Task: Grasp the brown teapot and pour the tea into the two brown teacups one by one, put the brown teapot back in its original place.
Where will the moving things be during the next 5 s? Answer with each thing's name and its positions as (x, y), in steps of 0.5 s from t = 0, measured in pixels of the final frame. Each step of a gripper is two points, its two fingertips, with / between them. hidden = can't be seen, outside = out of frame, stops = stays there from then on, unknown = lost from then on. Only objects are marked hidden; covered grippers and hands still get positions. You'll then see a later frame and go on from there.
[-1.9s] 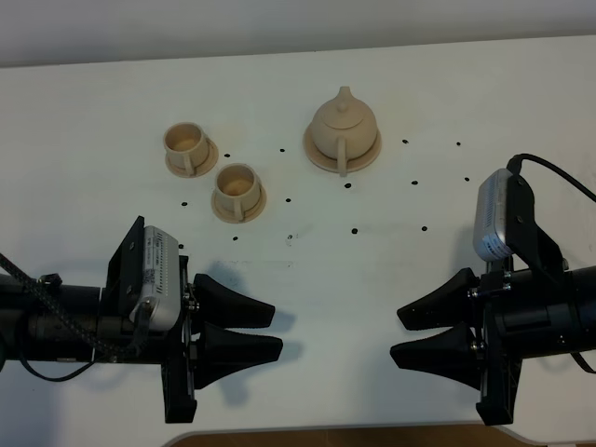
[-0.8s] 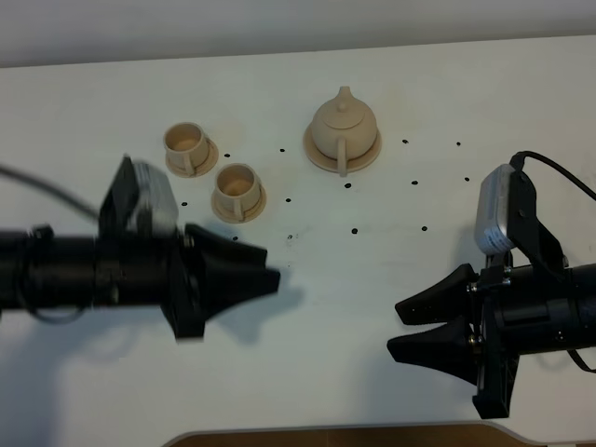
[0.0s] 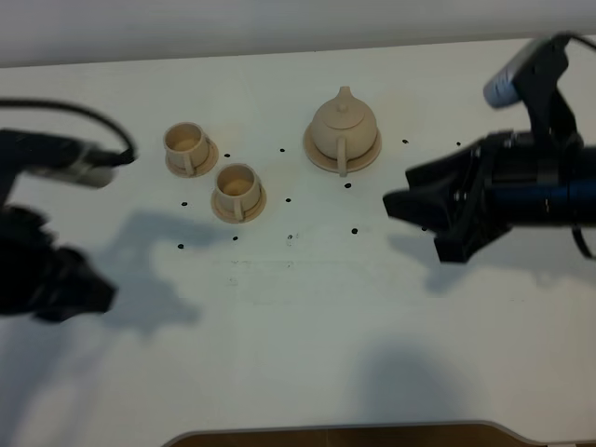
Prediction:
left gripper: (88, 267)/(115, 296) (37, 393)/(40, 433) outside outside outside outside outside outside outside outside outside
right gripper: (407, 177)/(385, 205) (409, 147)/(386, 174) (409, 147)/(386, 174) (406, 147)/(383, 174) (372, 145)/(350, 170) (339, 135)/(333, 160) (334, 130)/(350, 143) (334, 135)/(367, 130) (331, 154)/(365, 151) (331, 163)/(364, 161) (326, 163)/(359, 163)

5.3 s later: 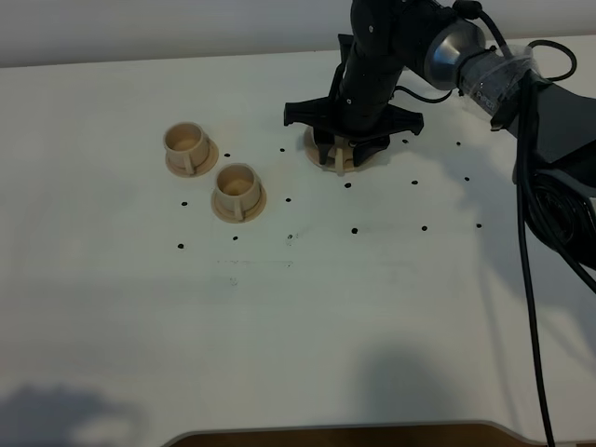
right gripper: (323, 163)/(357, 165) (344, 155)/(361, 156) (361, 154)/(372, 152) (369, 156)/(381, 150) (368, 146)/(380, 139) (369, 148)/(381, 140) (365, 156)/(386, 143) (365, 159)/(391, 141) (370, 162)/(394, 140) (374, 163)/(397, 137) (374, 145)/(393, 126)

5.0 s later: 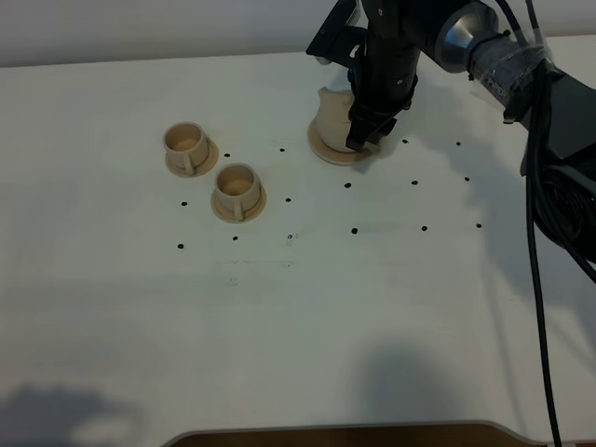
right gripper: (374, 143)/(393, 125) (376, 147)/(396, 128) (376, 149)/(396, 131) (377, 153)/(398, 132) (378, 154)/(398, 131) (378, 150)/(395, 131) (380, 145)/(391, 134) (381, 140)/(389, 134) (377, 134)/(385, 127) (370, 138)/(381, 131) (357, 148)/(377, 138)

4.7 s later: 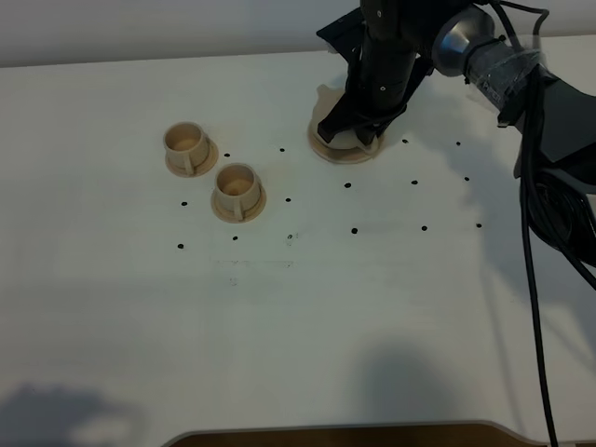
right gripper: (367, 143)/(379, 136) (350, 152)/(376, 140) (345, 166)/(380, 148) (350, 161)/(383, 142) (358, 143)/(388, 122) (360, 143)/(387, 124) (365, 146)/(389, 129) (368, 148)/(389, 132) stops

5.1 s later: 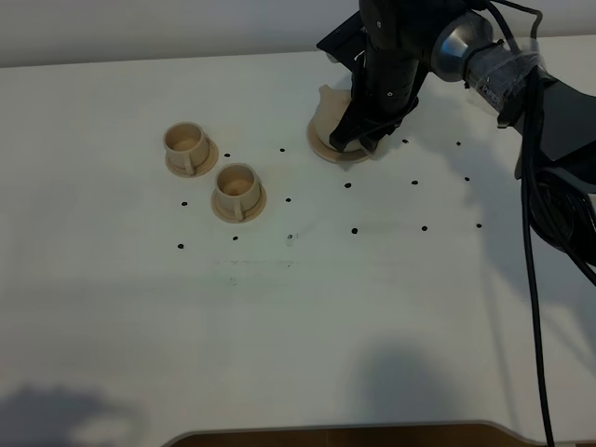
brown teapot: (346, 120) (347, 120) (347, 120) (347, 120) (343, 119) (334, 118) (324, 109) (299, 100) (256, 108) (231, 114) (230, 117)
right gripper: (371, 151)/(390, 133) (374, 148)/(389, 134) (377, 144)/(387, 136) (378, 143)/(386, 135) (372, 142)/(381, 134) (362, 140)/(372, 131) (352, 129)/(362, 121) (328, 119)/(337, 111) (285, 125)/(294, 117) (262, 128)/(270, 120) (263, 128)/(270, 119)

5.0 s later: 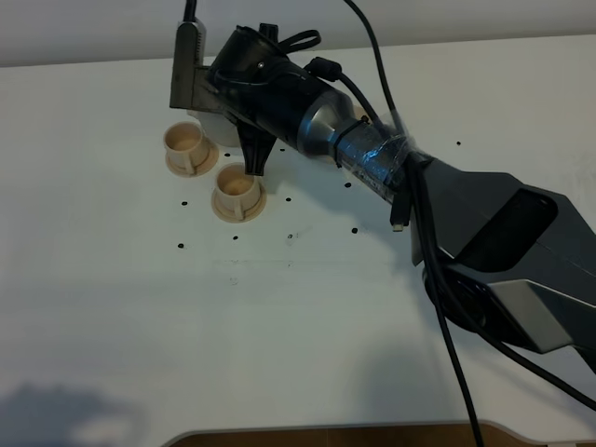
brown teapot: (230, 116) (230, 124) (230, 122) (230, 119) (228, 112) (225, 102) (223, 99) (220, 95) (217, 92) (213, 87) (213, 86)
right gripper: (263, 128)/(270, 119) (264, 126)/(270, 118) (265, 120)/(271, 111) (264, 114)/(270, 106) (262, 105)/(267, 97) (256, 94)/(260, 86) (252, 88)/(255, 80) (249, 82)/(251, 73) (245, 77)/(247, 69) (239, 71)/(241, 62) (239, 70)/(241, 61)

